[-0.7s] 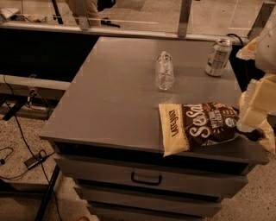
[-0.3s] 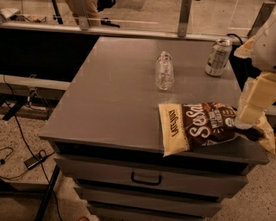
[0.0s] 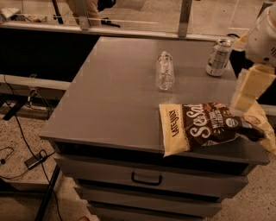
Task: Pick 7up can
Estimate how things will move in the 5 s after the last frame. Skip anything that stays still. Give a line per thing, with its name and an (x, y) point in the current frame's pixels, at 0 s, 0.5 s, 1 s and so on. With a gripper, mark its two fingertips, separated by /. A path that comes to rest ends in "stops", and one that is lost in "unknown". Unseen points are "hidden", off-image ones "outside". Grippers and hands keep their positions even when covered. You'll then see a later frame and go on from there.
robot gripper: (236, 112)/(233, 47) (238, 97)/(242, 41) (241, 87)/(249, 39) (236, 80)/(247, 38) (229, 73)/(243, 38) (220, 67)/(236, 38) (215, 64)/(231, 38) (212, 63)/(227, 38) (210, 65)/(224, 41) (208, 65)/(220, 44) (207, 62)/(214, 49)

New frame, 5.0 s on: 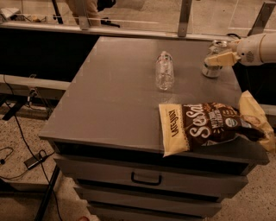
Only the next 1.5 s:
silver and green 7up can: (215, 59) (218, 53) (220, 47) (222, 43)
robot gripper: (207, 62)/(214, 49) (209, 56)/(216, 44) (212, 50)/(218, 39) (213, 46)/(220, 35)

